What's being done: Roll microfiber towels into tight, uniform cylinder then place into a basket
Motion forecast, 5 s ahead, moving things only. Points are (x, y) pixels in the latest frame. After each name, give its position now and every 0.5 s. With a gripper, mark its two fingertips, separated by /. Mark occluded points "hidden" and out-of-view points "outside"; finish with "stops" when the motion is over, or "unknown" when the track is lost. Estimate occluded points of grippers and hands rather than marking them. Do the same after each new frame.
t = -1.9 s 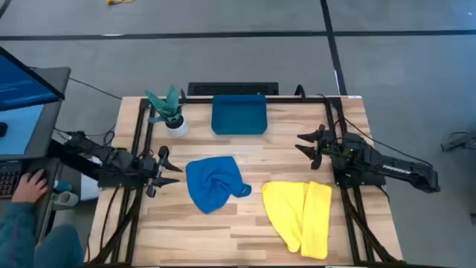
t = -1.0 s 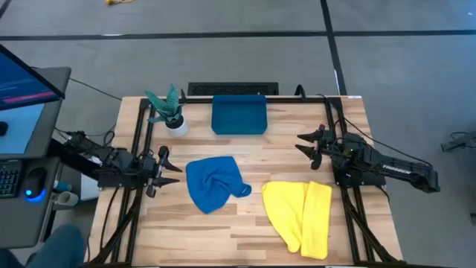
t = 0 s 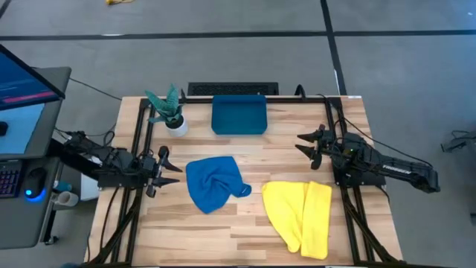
robot's left gripper: (182, 172)/(180, 180) (182, 172)/(180, 180) (182, 172)/(180, 180) (182, 172)/(180, 180) (182, 171)/(180, 180) (183, 167)/(181, 175) (181, 149)/(182, 156) (174, 132)/(177, 138) (181, 138)/(184, 143) (189, 153)/(192, 159) (190, 160)/(193, 165)

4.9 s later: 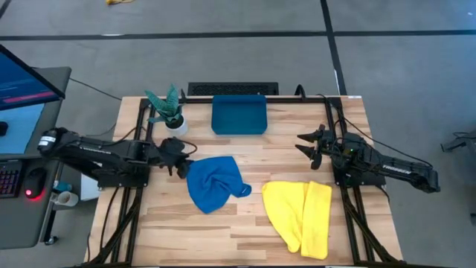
robot's left gripper: (190, 157)/(194, 162) (191, 163)/(195, 168) (189, 164)/(193, 169) (193, 166)/(194, 168) (200, 166)/(200, 166) (204, 168)/(204, 168) (206, 170)/(206, 170) (215, 171)/(215, 171) (213, 182)/(213, 182) (212, 186)/(212, 186) (212, 187)/(212, 187)
robot's right gripper: (295, 146)/(297, 136) (295, 146)/(297, 136) (295, 146)/(297, 136) (295, 146)/(297, 136) (295, 146)/(297, 136) (297, 140)/(299, 132) (314, 126)/(313, 118) (293, 143)/(292, 132) (261, 161)/(262, 148) (236, 172)/(235, 160) (221, 184)/(219, 172)

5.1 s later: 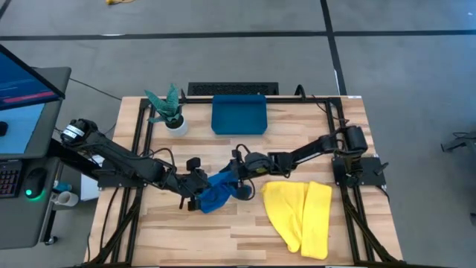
robot's left gripper: (212, 186)/(212, 186) (213, 182)/(213, 182) (209, 173)/(209, 173) (209, 165)/(209, 165) (210, 161)/(210, 161) (210, 160)/(210, 161) (210, 160)/(210, 161) (210, 160)/(210, 161) (210, 160)/(210, 161) (208, 162)/(208, 162) (201, 171)/(201, 171)
robot's right gripper: (221, 185)/(219, 173) (225, 183)/(224, 172) (228, 183)/(227, 171) (233, 179)/(232, 167) (237, 192)/(234, 181) (234, 185)/(233, 173) (226, 190)/(225, 178) (223, 193)/(222, 182) (221, 195)/(220, 186) (223, 192)/(223, 191) (237, 186)/(237, 186)

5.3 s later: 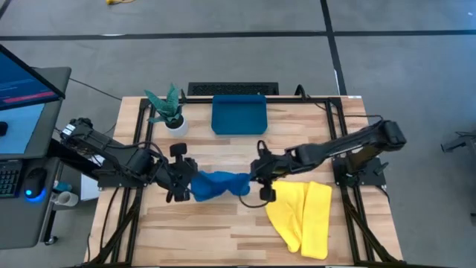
blue microfiber towel: (219, 185) (221, 181) (222, 199) (222, 205) (222, 210) (221, 183) (217, 173) (216, 173) (216, 175) stops
robot's left gripper: (197, 171)/(197, 171) (193, 170)/(193, 170) (184, 189)/(184, 189) (184, 214)/(184, 214) (184, 212)/(184, 212) (193, 166)/(193, 167) (192, 146)/(192, 146) (191, 148)/(191, 148) (191, 153)/(191, 153) (191, 163)/(191, 163) (189, 170)/(189, 170)
robot's right gripper: (251, 181)/(250, 180) (254, 182)/(254, 182) (259, 202)/(259, 202) (264, 213)/(264, 212) (263, 213)/(263, 213) (259, 179)/(259, 178) (258, 164)/(258, 163) (253, 165)/(253, 164) (248, 175)/(248, 175) (249, 182)/(249, 181) (246, 187)/(246, 186)

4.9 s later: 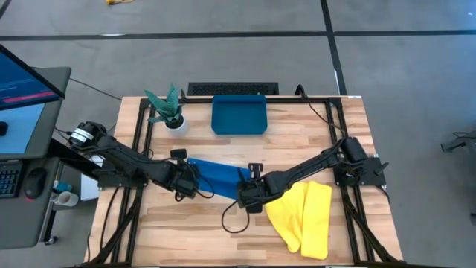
robot's left gripper: (189, 169)/(189, 169) (193, 159)/(193, 159) (192, 146)/(192, 146) (191, 155)/(191, 155) (190, 168)/(190, 168) (188, 172)/(188, 173) (186, 176)/(186, 182) (192, 170)/(193, 175) (197, 165)/(198, 170) (199, 169)/(199, 174) (199, 173)/(200, 178)
robot's right gripper: (247, 186)/(247, 185) (249, 175)/(249, 175) (253, 159)/(253, 159) (249, 170)/(249, 170) (248, 180)/(248, 179) (246, 187)/(246, 185) (245, 191)/(245, 184) (248, 190)/(248, 183) (257, 181)/(257, 177) stops

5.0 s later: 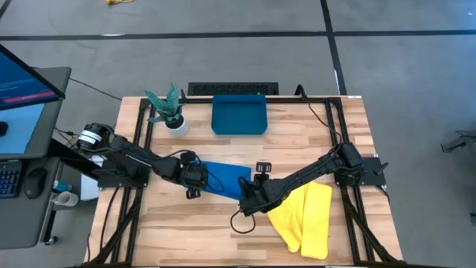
blue microfiber towel: (219, 179) (216, 181) (214, 183) (213, 183) (213, 183) (213, 183) (213, 180) (213, 179) (213, 179) (212, 182) (210, 187)
robot's left gripper: (199, 173)/(200, 178) (195, 183)/(196, 188) (197, 195)/(197, 201) (199, 188)/(200, 194) (202, 186)/(203, 192) (195, 174)/(195, 179) (192, 161)/(193, 166) (200, 157)/(201, 162) (221, 179)/(221, 184) (219, 194)/(218, 199) (204, 185)/(203, 191)
robot's right gripper: (256, 182)/(257, 177) (256, 181)/(256, 177) (250, 180)/(251, 176) (244, 181)/(246, 177) (246, 182)/(247, 177) (245, 182)/(246, 177) (245, 182)/(246, 178) (252, 183)/(253, 179) (261, 176)/(263, 172) (261, 174)/(263, 170) (256, 177)/(257, 173)

